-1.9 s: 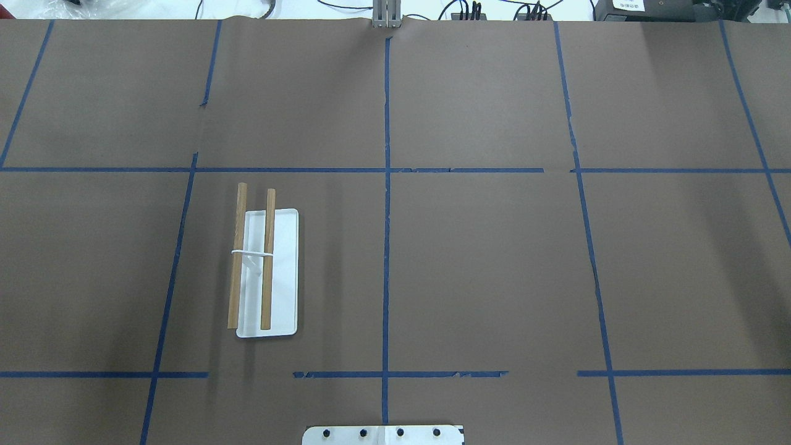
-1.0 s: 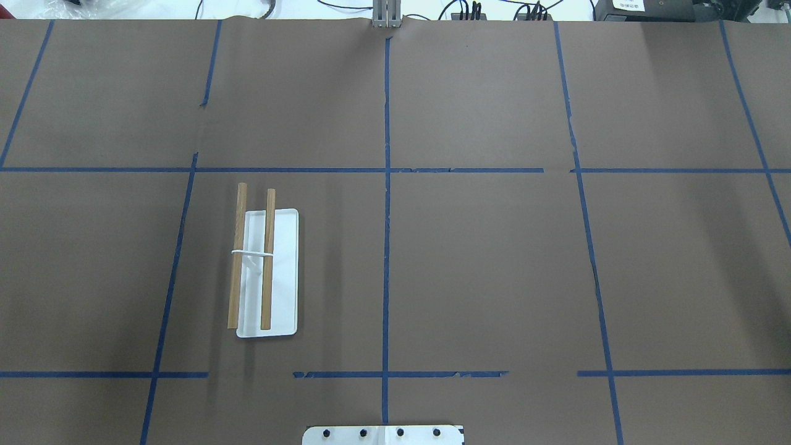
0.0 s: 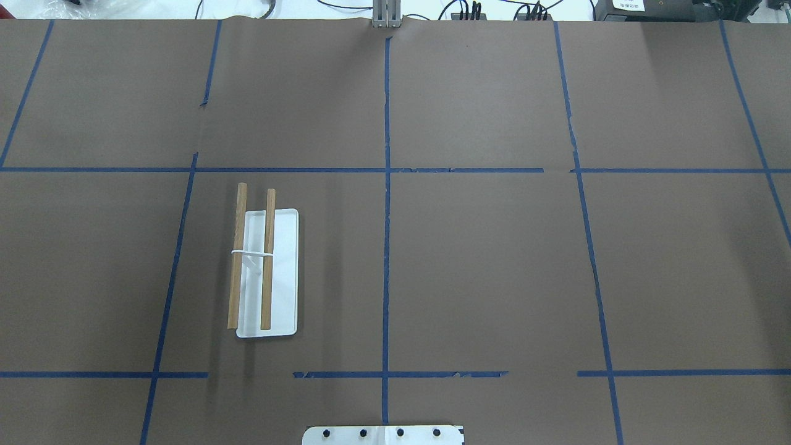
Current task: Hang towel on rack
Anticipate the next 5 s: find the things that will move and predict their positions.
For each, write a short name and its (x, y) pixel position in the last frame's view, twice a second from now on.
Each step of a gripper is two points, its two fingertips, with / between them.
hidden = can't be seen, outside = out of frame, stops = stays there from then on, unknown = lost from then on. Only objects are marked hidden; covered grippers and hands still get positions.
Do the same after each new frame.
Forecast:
purple towel: hidden hidden hidden hidden hidden hidden (766, 168) (665, 162) (538, 161) (465, 169) (442, 173)
robot's left gripper: outside outside outside outside outside outside outside outside (47, 61)/(90, 64) (217, 111)/(251, 88) (311, 142)/(339, 111)
robot's right gripper: outside outside outside outside outside outside outside (701, 119)/(702, 118) (549, 132)/(551, 130) (472, 134)/(474, 131) (438, 147)/(440, 145)

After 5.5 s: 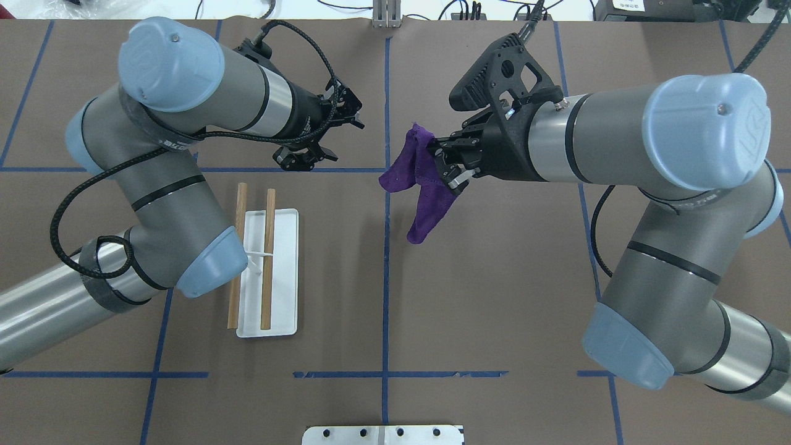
purple towel: (420, 178) (412, 180) (404, 183) (403, 181) (407, 183) (406, 219) (378, 221) (335, 229) (291, 234) (259, 232) (256, 231)
robot's left gripper: (336, 156)/(360, 127) (357, 174)/(381, 145) (364, 181)/(389, 152) (380, 175)/(386, 168) (380, 172)/(381, 171) (379, 169)/(379, 168) (347, 175)/(348, 174) (288, 192)/(289, 192) (220, 216)/(221, 216) (174, 221)/(175, 221) (161, 221)/(165, 221)
robot's right gripper: (431, 150)/(433, 148) (421, 151)/(423, 149) (412, 153)/(413, 151) (409, 152)/(411, 149) (412, 154)/(414, 151) (405, 173)/(429, 150) (439, 195)/(481, 161) (546, 170)/(592, 147) (674, 164)/(722, 139) (769, 172)/outside outside

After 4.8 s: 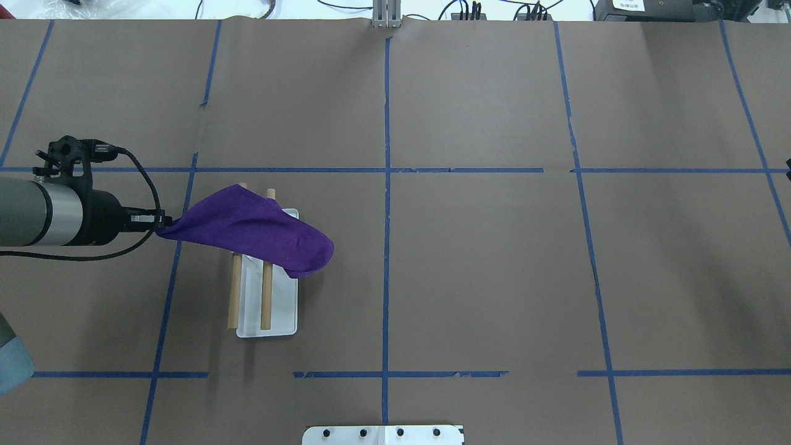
robot's left gripper: (169, 223)/(170, 223) (125, 206)/(145, 211) outside/(37, 188) outside outside outside outside stops

